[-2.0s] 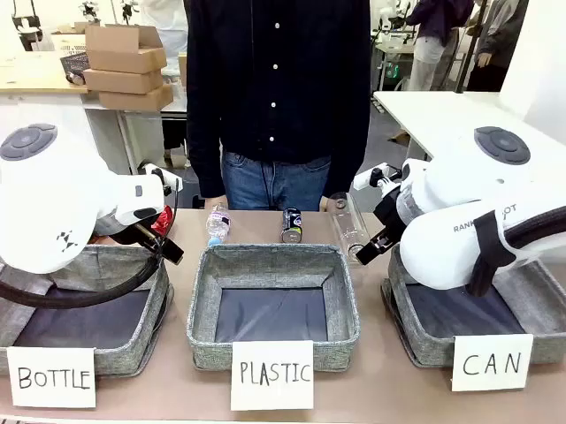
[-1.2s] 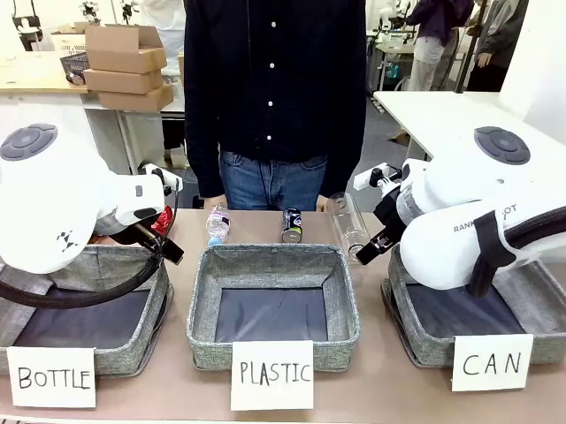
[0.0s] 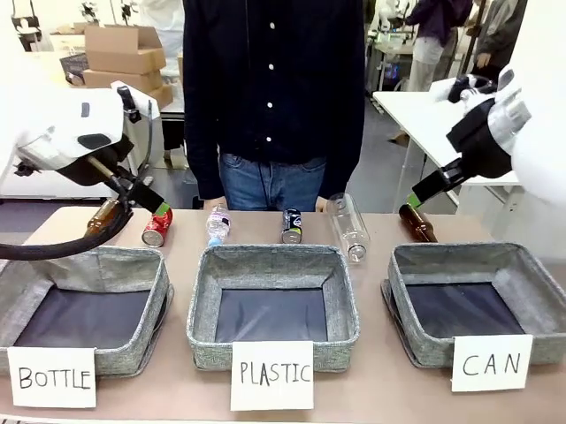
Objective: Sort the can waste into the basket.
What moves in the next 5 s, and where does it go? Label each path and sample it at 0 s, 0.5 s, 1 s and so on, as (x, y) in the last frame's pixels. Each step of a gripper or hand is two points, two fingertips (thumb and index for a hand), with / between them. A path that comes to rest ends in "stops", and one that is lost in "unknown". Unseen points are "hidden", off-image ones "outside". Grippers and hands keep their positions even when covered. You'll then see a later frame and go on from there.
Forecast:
large clear plastic bottle: (348, 226) (348, 226) (348, 226) (348, 226) (347, 226) (329, 133) hidden (279, 115) (260, 293) (272, 307) (272, 307)
hand on the left: (225, 215)/(217, 223) (225, 215)/(217, 223) (223, 215)/(215, 223) (223, 215)/(215, 223) (222, 215)/(214, 223) (222, 215)/(214, 223) (219, 214)/(211, 222) (212, 212)/(204, 220) (206, 211)/(198, 220) (206, 213)/(198, 221) (202, 215)/(194, 223)
hand on the right: (317, 212)/(325, 220) (317, 212)/(325, 220) (316, 212)/(323, 220) (320, 175)/(322, 191) (325, 217)/(350, 218) (301, 131)/(331, 155) outside outside (271, 247)/(288, 266) (295, 216)/(305, 225) (313, 208)/(318, 213)
robot's left gripper: (162, 210)/(130, 187) (139, 191)/(135, 190) (90, 160)/(107, 185) (93, 160)/(108, 186) (88, 160)/(104, 187) (138, 169)/(131, 193) (175, 200)/(146, 204) (174, 205)/(144, 206) (175, 218)/(144, 220) (180, 221)/(149, 222) (175, 224)/(153, 225)
robot's right gripper: (447, 183)/(411, 199) (451, 200)/(442, 189) (470, 180)/(489, 142) (472, 186)/(491, 147) stops

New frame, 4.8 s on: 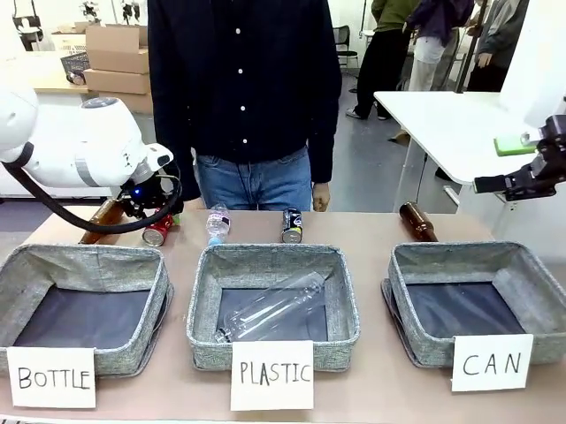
crushed red can: (159, 225) (160, 220) (160, 215) (164, 197) (138, 246) (179, 228) (369, 217) (475, 244) (489, 287) (462, 307) (447, 311)
hand on the left: (203, 215)/(195, 223) (201, 215)/(192, 223) (198, 215)/(189, 223) (208, 214)/(200, 223) (217, 214)/(209, 223) (217, 214)/(209, 223) (214, 214)/(206, 223) (213, 215)/(205, 224) (214, 215)/(206, 224) stops
hand on the right: (315, 208)/(320, 213) (310, 208)/(316, 213) (305, 208)/(311, 214) (331, 213)/(344, 216) (409, 227)/(443, 231) (399, 233)/(428, 237) outside (283, 2)/(291, 0) stops
robot's left gripper: (167, 226)/(159, 226) (167, 225)/(166, 225) (174, 216)/(161, 217) (187, 181)/(177, 181) (157, 256)/(160, 247) (180, 233)/(182, 223) (421, 215)/(424, 196) (494, 268)/(499, 251) (508, 299)/(516, 268) (498, 294)/(509, 262) (454, 296)/(464, 267)
robot's right gripper: (474, 186)/(493, 147) (474, 186)/(494, 146) (474, 185)/(493, 146) (474, 185)/(493, 146) (474, 186)/(493, 146) (476, 185)/(495, 147) outside outside outside outside outside

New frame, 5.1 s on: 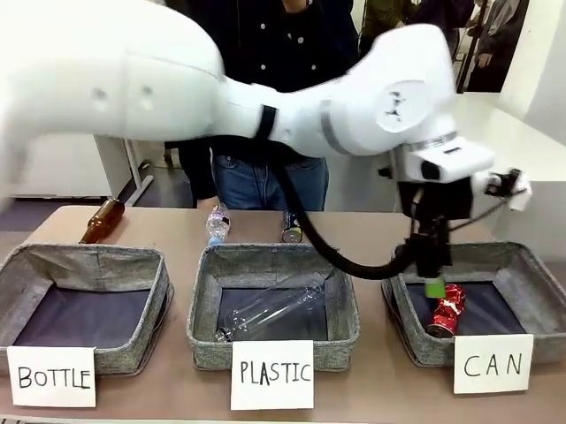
brown glass bottle: hidden hidden hidden hidden hidden (221, 13) (119, 254) (90, 315) (89, 315) (83, 317) (69, 323)
hand on the left: (218, 214)/(210, 223) (218, 214)/(210, 223) (217, 212)/(209, 221) (227, 99)/(230, 113) (221, 1)/(226, 0) (221, 6)/(215, 1) (135, 248)/(107, 265) (141, 230)/(117, 247) (182, 211)/(168, 223) (206, 212)/(198, 221) (189, 203)/(180, 211)
hand on the right: (287, 1)/(294, 0) (286, 1)/(294, 0) (285, 1)/(293, 0) (280, 1)/(288, 0) (275, 2)/(282, 0) (305, 162)/(309, 168) (317, 199)/(320, 204) (316, 207)/(320, 211) (306, 208)/(313, 212) (300, 208)/(307, 212) (307, 208)/(314, 213)
robot's left gripper: (438, 295)/(446, 266) (323, 290)/(314, 266) (189, 192)/(190, 198) (90, 142)/(111, 166) (115, 142)/(131, 165) stops
robot's right gripper: outside (545, 204)/(532, 177) (449, 192)/(440, 148) (407, 171)/(401, 111) (409, 170)/(404, 109) (410, 170)/(406, 108) (391, 187)/(360, 147) (348, 181)/(303, 165) (339, 186)/(294, 171) (297, 215)/(261, 211) (299, 223)/(265, 223)

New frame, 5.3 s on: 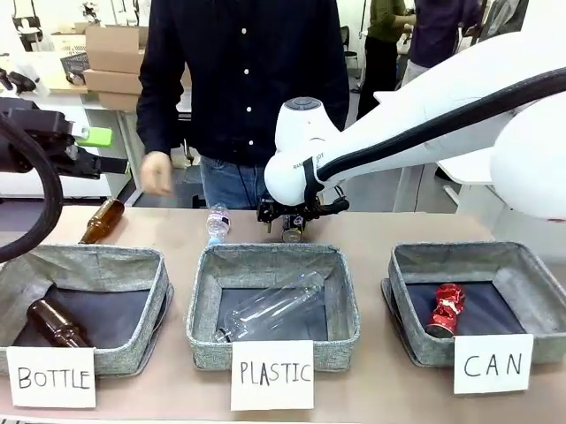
crushed red can: (447, 311) (447, 311) (447, 311) (447, 311) (447, 311) (447, 311) (447, 311) (447, 311) (452, 312) (459, 314) (466, 316)
black can: (292, 225) (292, 225) (292, 226) (294, 226) (316, 214) (382, 219) (453, 239) (467, 264) (459, 280) (452, 288) (445, 296)
brown glass bottle: (102, 223) (122, 218) hidden hidden (226, 66) (168, 190) (109, 314) stops
hand on the left: (168, 190)/(157, 195) (146, 212)/(120, 214) (201, 73)/(186, 73) outside (203, 49)/(210, 88) (161, 175)/(157, 205) (126, 271)/(105, 292) (176, 223)/(160, 236) (210, 210)/(198, 219) (220, 209)/(200, 220) (230, 208)/(202, 220)
robot's right gripper: (301, 230)/(268, 230) (304, 234)/(272, 232) (290, 236)/(283, 235) (295, 236)/(280, 235) (308, 226)/(291, 224) (394, 225)/(376, 224) (462, 252)/(443, 249) (483, 258)/(450, 253) (487, 259)/(448, 253) (475, 250)/(435, 232) (422, 188)/(413, 135)

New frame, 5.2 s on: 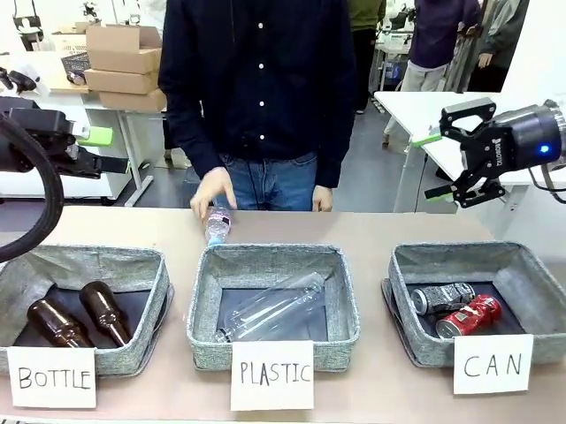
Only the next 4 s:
small plastic bottle with blue cap: (218, 225) hidden hidden hidden (221, 292) (219, 313) stops
hand on the left: (234, 208)/(203, 220) outside outside outside (246, 252)/(222, 268) (238, 226)/(226, 243) (217, 207)/(210, 217) (204, 212)/(196, 221) (200, 213)/(192, 222)

